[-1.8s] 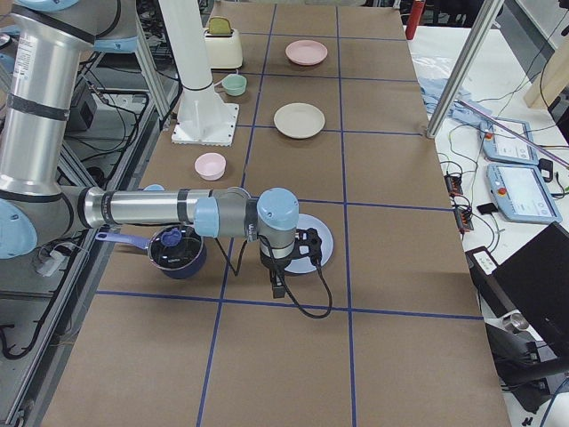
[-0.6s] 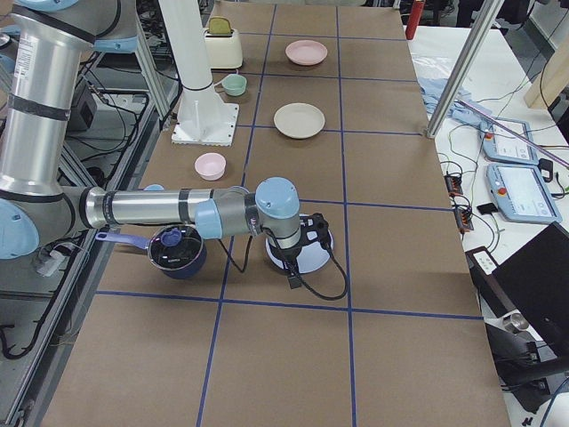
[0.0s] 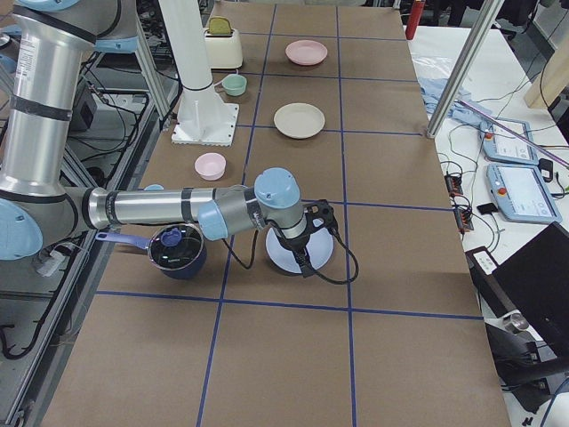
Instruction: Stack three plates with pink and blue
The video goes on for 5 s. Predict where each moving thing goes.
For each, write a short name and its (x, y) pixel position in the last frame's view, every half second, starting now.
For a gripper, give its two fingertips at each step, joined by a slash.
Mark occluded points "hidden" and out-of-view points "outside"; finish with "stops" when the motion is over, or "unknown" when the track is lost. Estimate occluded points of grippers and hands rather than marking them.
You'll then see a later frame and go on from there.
pink plate: (306, 52) (306, 52) (306, 52) (306, 52) (305, 54) (304, 56) (312, 57) (316, 66) (312, 87) (308, 109) (304, 114)
robot's left gripper: outside/(332, 5) (337, 5)/(328, 12) (325, 31)/(319, 37) (321, 42)/(316, 49) (316, 51)/(313, 55) (312, 54)/(312, 55) (316, 53)/(315, 53) (326, 57)/(326, 57) (322, 84)/(322, 84) (312, 99)/(312, 99) (308, 102)/(308, 103)
robot's right gripper: (297, 245)/(308, 272) (304, 227)/(311, 255) (303, 221)/(308, 249) stops

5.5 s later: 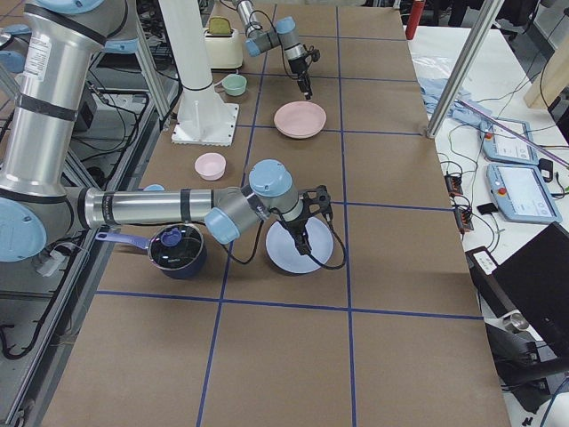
light blue plate: (300, 244) (300, 244) (300, 244) (299, 242) (298, 240) (297, 238) (299, 206) (303, 164) (306, 122) (304, 113) (301, 116)
robot's left gripper: (308, 99)/(306, 103) (321, 79)/(313, 85) (322, 70)/(313, 77) (322, 69)/(313, 76) (322, 69)/(313, 76) (322, 69)/(313, 76) (322, 69)/(313, 76) (323, 67)/(315, 73) (333, 50)/(324, 58) stops
robot's right gripper: (303, 221)/(309, 249) (300, 228)/(304, 255) (297, 245)/(298, 270) (294, 259)/(294, 280) (294, 267)/(294, 282) (297, 270)/(297, 272) (314, 228)/(314, 229) (327, 163)/(327, 164) (309, 134)/(309, 135) (301, 126)/(301, 127) (303, 127)/(303, 128)

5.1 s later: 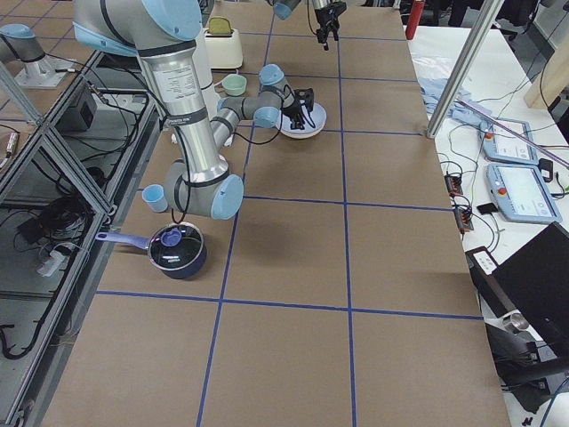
robot's left gripper: (334, 48)/(324, 56) (333, 48)/(324, 56) (332, 47)/(324, 56) (334, 30)/(329, 39) (332, 4)/(327, 13) outside/(322, 4) outside/(319, 6) (320, 1)/(318, 8) stops
robot's right gripper: (303, 126)/(303, 129) (309, 118)/(307, 134) (332, 132)/(335, 150) (338, 190)/(349, 212) (306, 251)/(314, 278) (287, 269)/(290, 299) (282, 273)/(282, 303) stops

